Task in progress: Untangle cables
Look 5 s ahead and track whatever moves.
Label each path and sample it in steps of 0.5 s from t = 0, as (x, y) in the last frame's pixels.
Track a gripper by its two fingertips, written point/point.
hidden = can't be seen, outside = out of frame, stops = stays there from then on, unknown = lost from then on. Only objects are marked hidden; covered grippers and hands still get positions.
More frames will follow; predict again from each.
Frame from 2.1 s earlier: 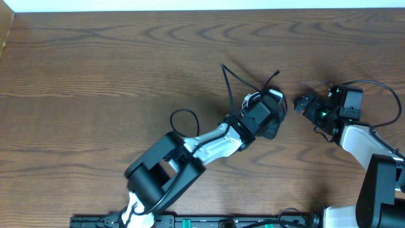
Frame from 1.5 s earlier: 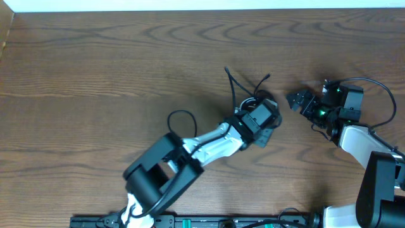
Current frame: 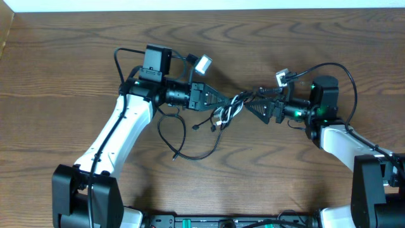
long black cable: (201, 128) (203, 128) (204, 129) (206, 130) (208, 131) (209, 129) (209, 127) (209, 125) (209, 125) (201, 123) (202, 124)
short black cable: (233, 108) (235, 108) (238, 109) (240, 111) (246, 115) (247, 111) (249, 106) (251, 101) (251, 100) (234, 87) (236, 89)
white cable: (229, 111) (231, 113) (232, 115) (235, 116) (241, 119) (242, 115) (244, 110) (245, 106) (244, 104) (229, 99) (234, 98)
robot's left gripper: (229, 102)/(229, 102) (232, 104)/(232, 104) (232, 104)/(232, 104) (235, 108)/(235, 108) (240, 112)/(240, 112) (241, 111)/(242, 112) (225, 102)/(238, 105) (234, 97)/(250, 108) (235, 104)/(236, 105) (218, 96)/(219, 96) (216, 95)/(217, 96)
robot's right gripper: (246, 104)/(256, 95) (243, 109)/(251, 97) (243, 109)/(251, 97) (243, 110)/(250, 97) (238, 112)/(243, 101) (241, 105)/(241, 105) (245, 103)/(245, 103) (247, 103)/(247, 103) (247, 103)/(247, 103) (241, 103)/(246, 99) (243, 105)/(245, 101)

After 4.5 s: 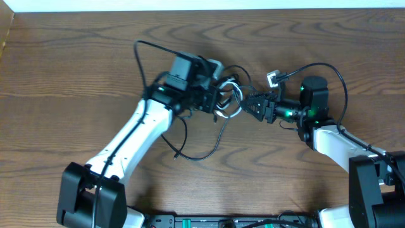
long black cable: (201, 123) (202, 124) (200, 124) (192, 126) (188, 129) (191, 131) (194, 134) (196, 136) (197, 137) (196, 137) (192, 136)
short black cable: (234, 87) (236, 89) (235, 90) (222, 91) (215, 93) (220, 95) (223, 96) (224, 96) (225, 97) (223, 98) (216, 98)
white cable: (229, 99) (234, 98) (234, 97) (218, 97) (210, 98) (216, 102) (220, 104) (221, 106) (221, 106) (220, 105) (214, 103)
robot's left gripper: (218, 96)/(219, 96) (216, 95)/(217, 96) (234, 95)/(235, 95) (200, 93)/(200, 93) (207, 98)/(208, 98) (217, 102)/(218, 103) (218, 106)/(218, 107) (228, 114)/(228, 115) (228, 114)/(228, 115) (218, 106)/(219, 106) (201, 98)/(202, 98)
robot's right gripper: (241, 103)/(246, 99) (243, 105)/(245, 101) (245, 101)/(247, 103) (252, 105)/(254, 115) (239, 105)/(241, 108) (218, 95)/(220, 98) (223, 85)/(224, 88) (222, 86)/(223, 91) (219, 90)/(219, 90) (225, 94)/(225, 94) (229, 96)/(229, 96)

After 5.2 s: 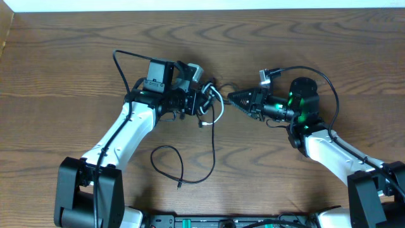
long black cable: (190, 136) (194, 139) (197, 141) (198, 141) (199, 141) (200, 142) (200, 142) (200, 141) (198, 139) stops
short black cable: (213, 98) (221, 102) (228, 106) (227, 105) (228, 108) (228, 108) (229, 109) (229, 106) (232, 98) (229, 100) (225, 104)
white cable: (211, 103) (220, 107) (227, 111) (227, 111) (227, 113) (225, 112) (224, 112) (218, 108) (214, 104) (210, 104) (208, 105)
robot's left gripper: (207, 100)/(207, 100) (221, 109)/(221, 109) (227, 113)/(227, 114) (227, 114)/(227, 114) (227, 114)/(228, 115) (219, 106)/(227, 117) (222, 111)/(222, 111) (200, 100)/(201, 100) (193, 97)/(194, 98) stops
robot's right gripper: (229, 96)/(231, 100) (232, 96)/(234, 102) (231, 93)/(232, 99) (225, 96)/(226, 100) (226, 99)/(226, 99) (226, 101)/(226, 101) (225, 105)/(225, 105) (222, 111)/(222, 111) (248, 93)/(248, 93) (277, 103)/(277, 103) (296, 119)/(307, 128)

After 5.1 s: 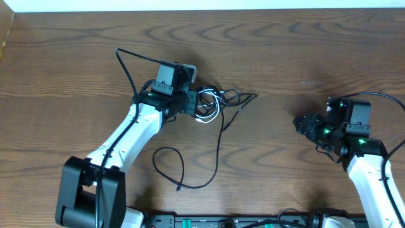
short black cable: (225, 104) (234, 110) (235, 112) (235, 112) (235, 112) (233, 111) (231, 107) (229, 103) stops
white cable: (208, 105) (217, 110) (221, 113) (220, 113) (220, 113) (219, 112) (217, 109) (217, 107) (219, 108) (221, 109) (222, 110)
robot's left gripper: (192, 98)/(193, 98) (209, 103)/(210, 104) (216, 106)/(217, 107) (216, 106)/(217, 107) (216, 106)/(217, 107) (216, 106)/(217, 106) (216, 105)/(217, 106) (216, 106)/(216, 106) (222, 113)/(222, 114) stops
robot's right gripper: (295, 120)/(307, 129) (279, 112)/(285, 117) (256, 116)/(262, 122) (232, 107)/(235, 112) (225, 106)/(227, 111) (219, 103)/(221, 108) (219, 98)/(224, 106) (218, 93)/(225, 104) (218, 97)/(224, 102) (219, 98)/(221, 100) (218, 102)/(219, 103)

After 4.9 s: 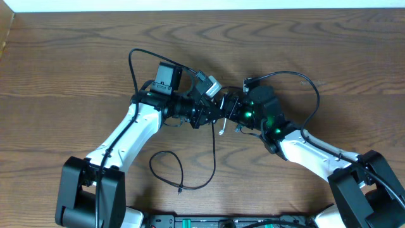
short black cable: (232, 103) (232, 103) (232, 103) (230, 103) (230, 103) (231, 104) (232, 103) (232, 103) (232, 103) (230, 101) (227, 96)
white cable: (222, 110) (221, 110) (223, 109) (221, 109) (222, 110) (222, 111) (222, 110) (222, 107) (222, 107) (220, 104) (215, 103)
robot's left gripper: (224, 114)/(224, 115) (223, 113)/(223, 114) (223, 113)/(223, 114) (222, 113)/(222, 113) (222, 113)/(223, 114) (223, 113)/(223, 114) (223, 113)/(223, 114) (223, 113)/(223, 114) (223, 113)/(223, 114) (220, 112)/(221, 113) (208, 104)/(209, 105)
robot's right gripper: (218, 103)/(219, 103) (216, 101)/(219, 102) (215, 100)/(219, 101) (209, 100)/(213, 101) (209, 108)/(215, 109) (215, 108)/(218, 108) (213, 105)/(220, 107) (214, 96)/(217, 99) (213, 98)/(214, 99) (211, 96)/(211, 96) (221, 100)/(221, 100)

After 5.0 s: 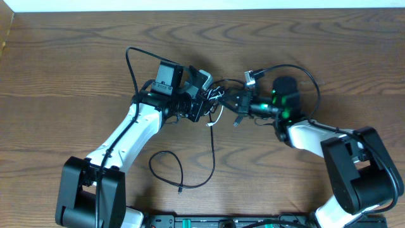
long black cable: (194, 138) (199, 137) (199, 137) (199, 137) (199, 138) (199, 138) (201, 140) (201, 142) stops
short black cable: (227, 96) (232, 96) (237, 98) (242, 103) (243, 108) (239, 111) (241, 113) stops
white cable: (215, 103) (217, 104) (220, 104) (219, 106) (218, 109) (217, 110) (220, 112) (223, 114) (225, 116) stops
robot's left gripper: (208, 104)/(209, 105) (207, 104)/(208, 105) (207, 104)/(208, 104) (208, 104)/(208, 105) (207, 104)/(208, 104) (208, 104)/(209, 105) (219, 108)/(220, 108) (218, 106)/(224, 112) (213, 111)/(219, 117) (220, 121)/(226, 132) (215, 117)/(223, 131)
robot's right gripper: (221, 100)/(221, 100) (251, 96)/(251, 96) (268, 99)/(268, 99) (279, 112)/(279, 112) (287, 120)/(292, 125) (289, 125)/(297, 133) (265, 122)/(277, 127) (242, 115)/(252, 119) (235, 120)/(244, 124) (235, 119)/(236, 119) (239, 110)/(244, 114)

